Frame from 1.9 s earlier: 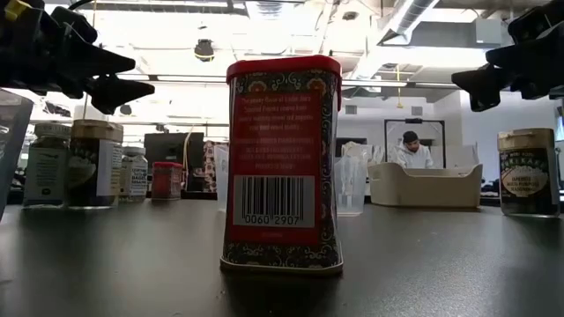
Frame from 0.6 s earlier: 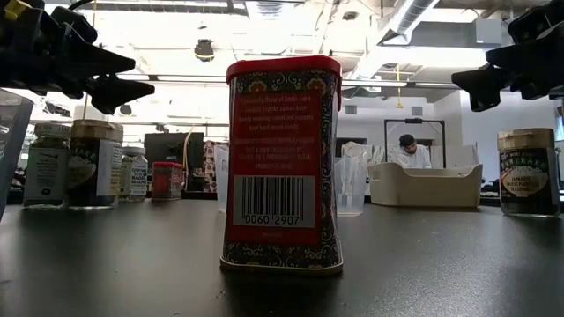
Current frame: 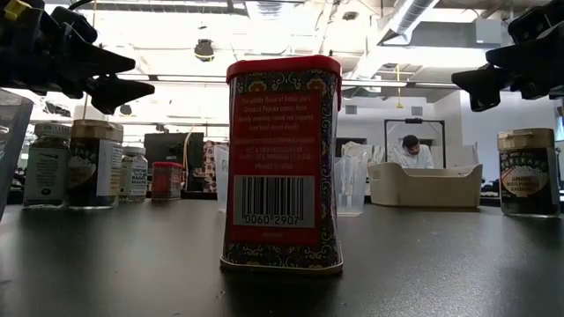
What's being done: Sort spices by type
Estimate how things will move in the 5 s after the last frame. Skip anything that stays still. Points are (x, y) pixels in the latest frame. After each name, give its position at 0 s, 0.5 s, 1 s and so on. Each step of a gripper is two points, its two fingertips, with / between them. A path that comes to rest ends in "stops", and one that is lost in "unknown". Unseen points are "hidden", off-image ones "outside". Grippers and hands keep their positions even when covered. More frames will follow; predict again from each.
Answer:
robot's right gripper: (487, 58)/(451, 81) (484, 61)/(450, 81) (478, 64)/(447, 81) (469, 5)/(447, 31) (438, 7)/(438, 35) (452, 62)/(466, 76) (456, 67)/(474, 79) (462, 71)/(489, 84) (474, 105)/(497, 112) (503, 146)/(529, 152) (517, 154)/(541, 159)

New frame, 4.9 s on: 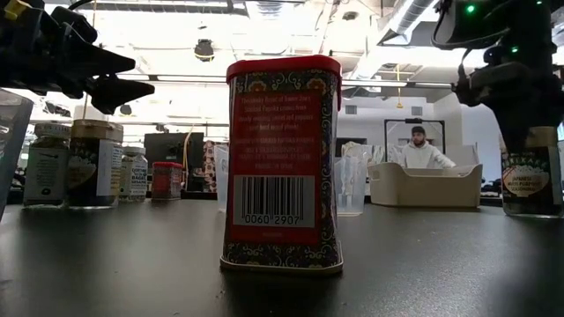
black-labelled seasoning jar with tan lid: (530, 172) (535, 172) (454, 110) (405, 81) (422, 144) (426, 161) (429, 168) (431, 175) stops
robot's right gripper: (513, 154)/(539, 159) (523, 153)/(539, 159) (442, 101)/(460, 117) (403, 77)/(411, 86) (421, 136)/(429, 139) (427, 155)/(432, 158) (431, 165)/(432, 167) (431, 165)/(431, 167) (436, 165)/(434, 165) (429, 142)/(431, 144) (422, 99)/(437, 104)

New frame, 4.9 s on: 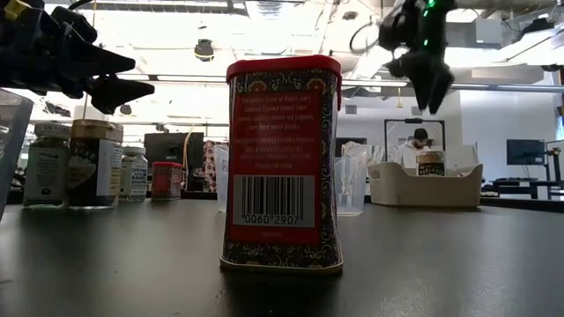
robot's left gripper: (152, 93)/(133, 74) (152, 93)/(133, 74) (152, 91)/(133, 71) (152, 87)/(137, 46) (142, 36)/outside (131, 79)/(133, 61) (83, 104)/(84, 94) (64, 113)/(70, 105) (104, 125)/(131, 120) (136, 122)/(160, 121) (133, 129)/(158, 129)
robot's right gripper: (422, 107)/(435, 111) (454, 65)/(485, 79) (537, 74)/outside (562, 69)/outside (528, 76)/outside (504, 79)/(550, 87) (486, 83)/(527, 91) (469, 90)/(504, 97) (450, 89)/(476, 100) (442, 91)/(463, 102) (436, 88)/(454, 101)

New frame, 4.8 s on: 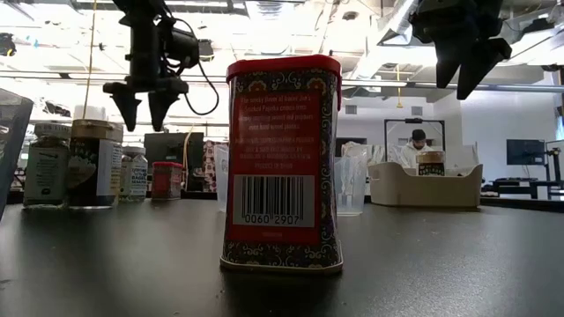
white-labelled bagel seasoning jar: (132, 174) (132, 174) (132, 174) (132, 174) (132, 174) (128, 173) (185, 112) hidden hidden hidden hidden
robot's left gripper: (134, 129)/(157, 129) (133, 129)/(158, 129) (128, 128)/(156, 131) (124, 152)/(149, 157) (121, 165)/(140, 169) (123, 165)/(133, 167) (153, 111)/(161, 109) (253, 69)/(252, 64) (260, 121)/(254, 118) (254, 149)/(249, 146) (254, 164)/(247, 162)
robot's right gripper: (439, 90)/(460, 101) (436, 88)/(453, 101) (432, 88)/(454, 101) (425, 85)/(449, 100) stops

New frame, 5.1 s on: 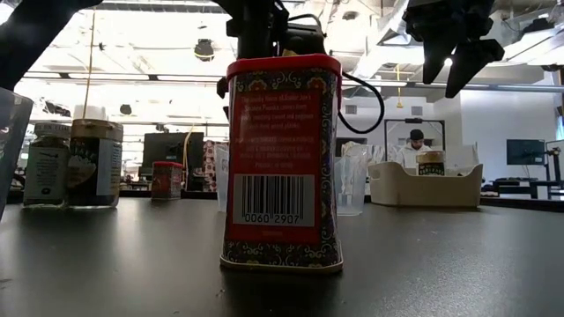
robot's left gripper: (254, 163)/(247, 161) (253, 161)/(249, 160) (254, 161)/(249, 160) (259, 161)/(253, 159) (258, 139)/(252, 136) (237, 93)/(233, 92) (186, 116)/(191, 120) (183, 102)/(195, 99) (184, 81)/(193, 74) stops
robot's right gripper: (424, 85)/(448, 100) (425, 85)/(448, 100) (425, 85)/(448, 100) (425, 85)/(448, 100) (425, 85)/(448, 100) (424, 85)/(448, 100) (420, 88)/(446, 102) (380, 87)/(407, 102) (326, 99)/(347, 110) (314, 137)/(342, 142) (308, 152)/(337, 158)

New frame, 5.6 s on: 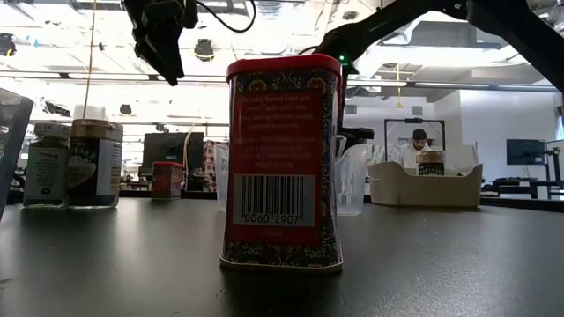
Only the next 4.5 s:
red paprika tin: hidden hidden (334, 140) (360, 55) (394, 69) (434, 149) (457, 197) stops
robot's left gripper: (178, 83)/(183, 78) (178, 83)/(184, 78) (178, 83)/(184, 77) (179, 83)/(185, 77) (181, 61)/(179, 45) (178, 47)/(171, 27) (178, 47)/(171, 27) (177, 48)/(171, 27) (168, 53)/(163, 33) (169, 53)/(163, 33)
robot's right gripper: (309, 170)/(339, 173) (316, 171)/(339, 173) (329, 129)/(349, 132) (358, 21)/(370, 38) outside/(367, 19) (399, 13)/(407, 26) outside/(451, 2) (445, 20)/(453, 32) (462, 75)/(467, 90) (478, 101)/(485, 114)

